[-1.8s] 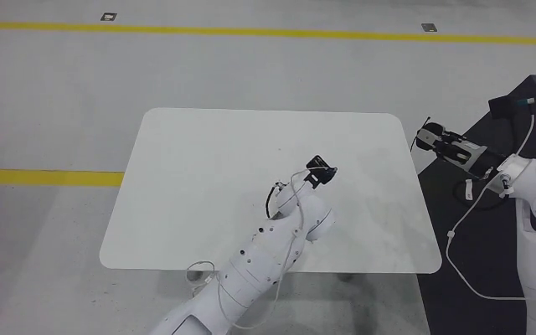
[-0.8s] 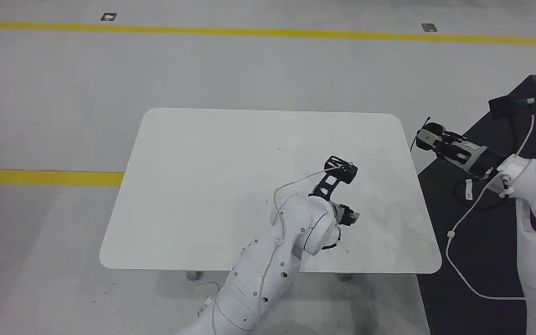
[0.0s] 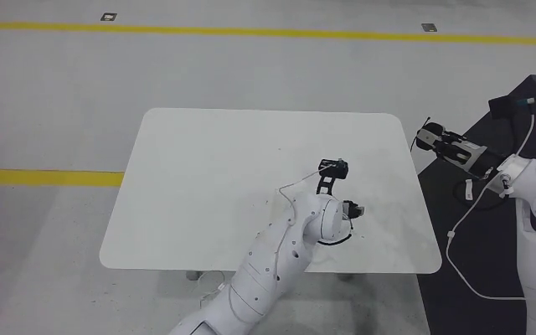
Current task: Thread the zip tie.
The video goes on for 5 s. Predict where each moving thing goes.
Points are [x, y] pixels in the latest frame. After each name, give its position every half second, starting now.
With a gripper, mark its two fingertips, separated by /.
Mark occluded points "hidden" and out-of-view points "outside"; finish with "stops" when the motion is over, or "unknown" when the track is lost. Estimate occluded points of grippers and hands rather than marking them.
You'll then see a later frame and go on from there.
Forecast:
black zip tie: [419, 134] [419, 134] [419, 134] [419, 134] [419, 134] [419, 134] [419, 134] [419, 134] [419, 134] [419, 134] [439, 123]
robot's left gripper: [317, 201]/[367, 210] [308, 207]/[342, 209] [309, 215]/[333, 215] [309, 216]/[329, 217] [310, 216]/[323, 216] [311, 215]/[321, 216] [312, 216]/[319, 216] [317, 214]/[317, 214] [337, 205]/[337, 205] [339, 207]/[340, 207] [348, 205]/[348, 205]
robot's right gripper: [415, 132]/[416, 132] [415, 132]/[416, 132] [415, 132]/[416, 132] [415, 132]/[416, 132] [415, 132]/[416, 132] [415, 132]/[416, 132] [415, 132]/[416, 132] [415, 132]/[416, 132] [415, 132]/[416, 132] [415, 132]/[416, 132] [440, 115]/[440, 114]

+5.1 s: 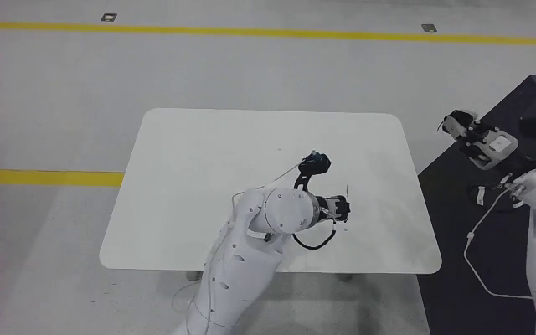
black zip tie: [444, 121] [453, 110] [434, 128] [415, 146] [400, 162] [396, 180] [395, 183] [395, 183] [394, 185] stops
black zip tie: [348, 204] [351, 209] [360, 209] [369, 210] [378, 216] [380, 215] [381, 217] [382, 222] stops
robot's left gripper: [349, 207]/[349, 207] [351, 213]/[352, 213] [355, 218]/[355, 218] [375, 217]/[375, 217] [386, 226]/[387, 226] [383, 215]/[383, 214] [383, 218]/[383, 217] [382, 222]/[382, 222] stops
robot's right gripper: [442, 117]/[443, 117] [450, 109]/[450, 108] [452, 104]/[453, 104] [403, 155]/[404, 155] [387, 170]/[387, 170] [390, 186]/[390, 185] [390, 186]/[390, 186] [390, 186]/[390, 186] [381, 194]/[381, 193] [387, 190]/[387, 189] [387, 190]/[387, 189]

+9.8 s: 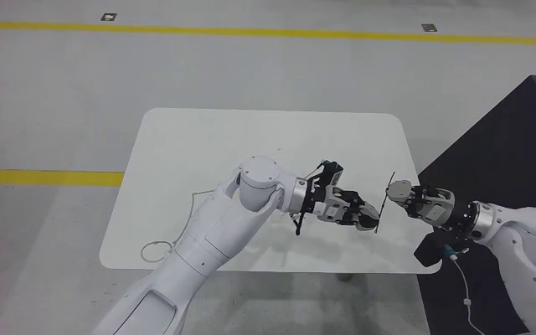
black zip tie: [388, 189] [386, 192] [386, 192] [392, 184] [398, 176] [403, 171] [405, 170] [403, 174] [401, 176] [393, 176] [386, 179]
black zip tie: [380, 217] [378, 220] [378, 220] [385, 208] [392, 196] [398, 190] [399, 189] [402, 189] [402, 182] [394, 175] [386, 176]
robot's left gripper: [381, 218]/[381, 218] [379, 221]/[380, 220] [372, 228]/[386, 209] [365, 218]/[375, 176] [358, 218]/[361, 160] [362, 214]/[348, 147] [362, 202]/[351, 139] [337, 183]/[343, 174] [327, 167]/[352, 198] [330, 169]/[357, 207] [344, 173]/[372, 220]
robot's right gripper: [384, 191]/[384, 190] [382, 194]/[383, 193] [381, 194]/[382, 194] [390, 189]/[390, 188] [395, 180]/[395, 179] [400, 170]/[401, 169] [400, 170]/[401, 169] [400, 170]/[401, 169] [398, 178]/[398, 177] [391, 175]/[391, 174] [379, 179]/[379, 179]

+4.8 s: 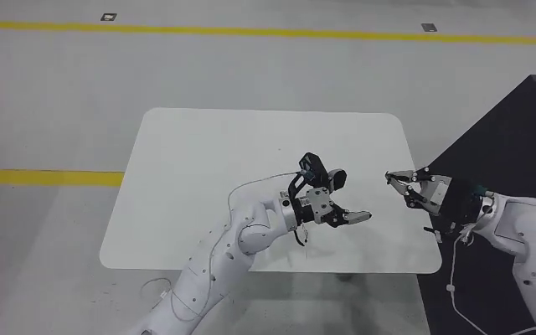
black zip tie: [387, 178] [386, 179] [385, 180] [384, 181] [384, 181] [384, 181] [384, 181] [384, 182] [384, 186] stops
black zip tie: [387, 176] [386, 177] [385, 178] [384, 178] [384, 178] [384, 178] [384, 177] [384, 177] [383, 175] [381, 173] [378, 170]
robot's left gripper: [343, 173]/[371, 219] [350, 179]/[377, 227] [369, 182]/[385, 210] [375, 179]/[389, 200] [378, 181]/[389, 196] [383, 182]/[392, 195] [384, 182]/[391, 193] [386, 183]/[390, 190] [388, 188]/[388, 188] [387, 193]/[387, 193] [385, 189]/[385, 190]
robot's right gripper: [383, 177]/[383, 176] [379, 179]/[379, 179] [379, 179]/[379, 179] [379, 179]/[379, 179] [379, 179]/[379, 179] [379, 179]/[379, 179] [379, 179]/[379, 179] [379, 179]/[379, 179] [379, 179]/[379, 179] [383, 174]/[383, 173] [377, 195]/[397, 153]

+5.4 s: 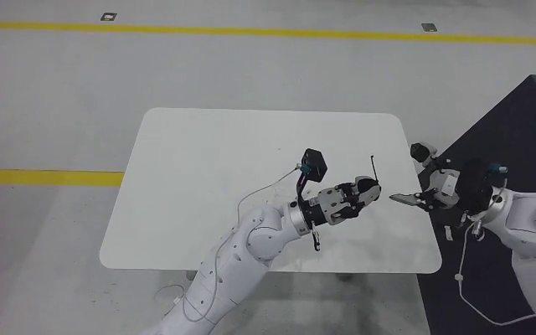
black zip tie: [379, 185] [379, 186] [378, 185] [377, 185] [379, 186] [380, 188] [382, 193] [385, 200] [383, 201] [379, 200] [377, 200]
black zip tie: [374, 169] [376, 172] [375, 170] [374, 169] [376, 171] [377, 173] [381, 176] [387, 180] stops
robot's left gripper: [382, 187]/[382, 187] [384, 191]/[384, 192] [382, 189]/[382, 190] [380, 188]/[380, 188] [383, 192]/[383, 192] [384, 193]/[384, 193] [385, 197]/[385, 197] [386, 207]/[387, 207] [385, 212]/[386, 212] [379, 210]/[379, 211] [373, 207]/[373, 208]
robot's right gripper: [390, 201]/[412, 146] [372, 203]/[384, 162] [366, 198]/[370, 178] [367, 196]/[369, 185] [371, 193]/[372, 186] [369, 195]/[371, 186] [370, 191]/[371, 190] [380, 180]/[380, 179] [384, 173]/[384, 172] [387, 172]/[387, 171] [384, 175]/[384, 174]

